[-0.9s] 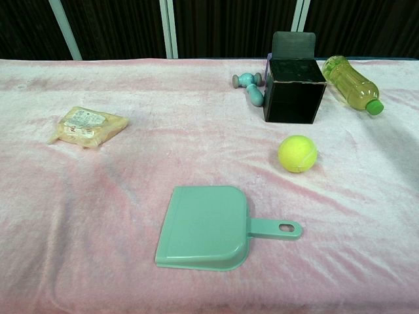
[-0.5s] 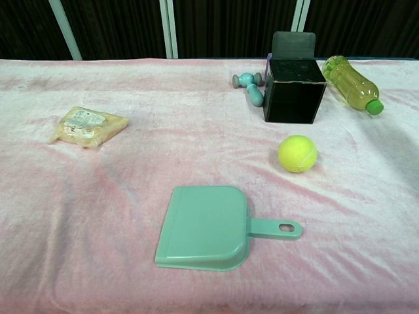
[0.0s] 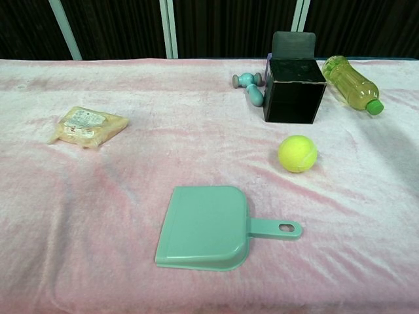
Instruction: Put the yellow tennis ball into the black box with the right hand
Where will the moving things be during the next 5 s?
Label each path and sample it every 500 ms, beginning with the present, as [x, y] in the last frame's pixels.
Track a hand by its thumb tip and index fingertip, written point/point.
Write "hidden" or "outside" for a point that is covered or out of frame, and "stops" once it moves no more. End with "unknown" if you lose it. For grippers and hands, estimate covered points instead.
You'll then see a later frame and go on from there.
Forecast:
yellow tennis ball: [297, 154] [297, 154] [297, 154] [297, 154] [297, 154] [297, 154] [297, 154] [297, 154] [295, 143] [297, 126] [296, 109]
right robot hand: outside outside outside outside [392, 176]/[418, 181] [329, 178]/[353, 184] [303, 180]/[325, 185] [290, 181]/[312, 186] [285, 163]/[304, 168] [284, 146]/[301, 149] [285, 126]/[300, 127]

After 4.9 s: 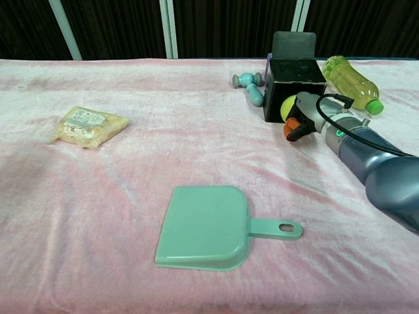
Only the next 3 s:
yellow tennis ball: [297, 111] [296, 105] [297, 101] stops
right robot hand: [285, 126]/[300, 128] [285, 124]/[298, 124] [287, 122]/[299, 121] [282, 119]/[294, 118] [291, 105]/[307, 104] [380, 86]/[391, 84] outside

